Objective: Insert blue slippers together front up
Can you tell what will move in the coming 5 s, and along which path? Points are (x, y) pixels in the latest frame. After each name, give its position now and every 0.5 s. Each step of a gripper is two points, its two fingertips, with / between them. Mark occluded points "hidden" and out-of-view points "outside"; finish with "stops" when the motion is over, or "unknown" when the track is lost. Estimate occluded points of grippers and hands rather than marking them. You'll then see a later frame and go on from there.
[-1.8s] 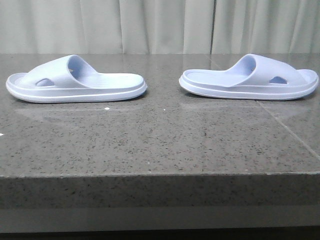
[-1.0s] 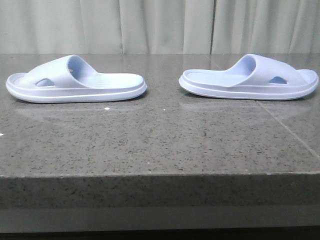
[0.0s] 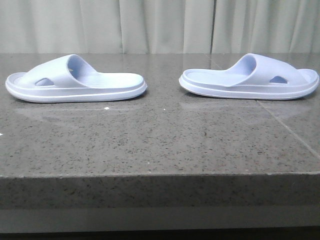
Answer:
light blue slipper: (76, 83) (76, 83) (76, 83) (76, 83) (76, 83) (76, 83) (76, 83) (77, 83) (79, 83) (83, 81) (90, 79)
left gripper: outside outside outside outside outside outside (9, 63)/(0, 76) (18, 69)/(5, 81) (28, 74)/(13, 86) (34, 71)/(21, 86) (41, 68)/(30, 79)

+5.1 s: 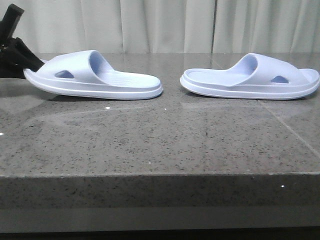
light blue slipper: (92, 79) (83, 45) (82, 20) (83, 13) stops
light blue slipper: (250, 80) (250, 80) (250, 80) (250, 80) (250, 80) (250, 80) (250, 80) (249, 80) (245, 78) (242, 48) (240, 14)
left gripper: (42, 67)/(31, 76) (33, 24)/(21, 33) outside outside outside outside outside outside outside outside outside
right gripper: outside outside outside outside outside (306, 56)/(319, 69) (307, 63)/(319, 77) (298, 67)/(315, 80) (288, 63)/(306, 81) outside outside

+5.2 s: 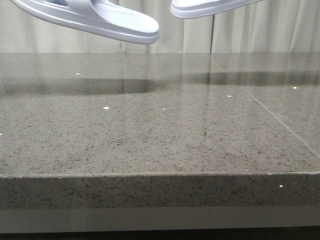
light blue slipper: (85, 13) (87, 2) hidden hidden hidden (120, 0) (127, 0) (127, 0) (116, 17) (106, 58) (121, 81)
light blue slipper: (239, 0) hidden hidden hidden hidden hidden hidden hidden (169, 11) (156, 54) (162, 65)
left gripper: outside outside outside outside outside outside outside outside outside (65, 30)/(49, 36) (73, 63)/(60, 72)

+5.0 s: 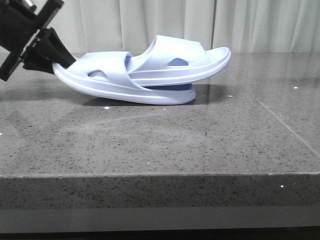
left gripper: (74, 64)/(60, 73) (62, 80)/(43, 91) outside outside outside outside outside outside outside outside outside

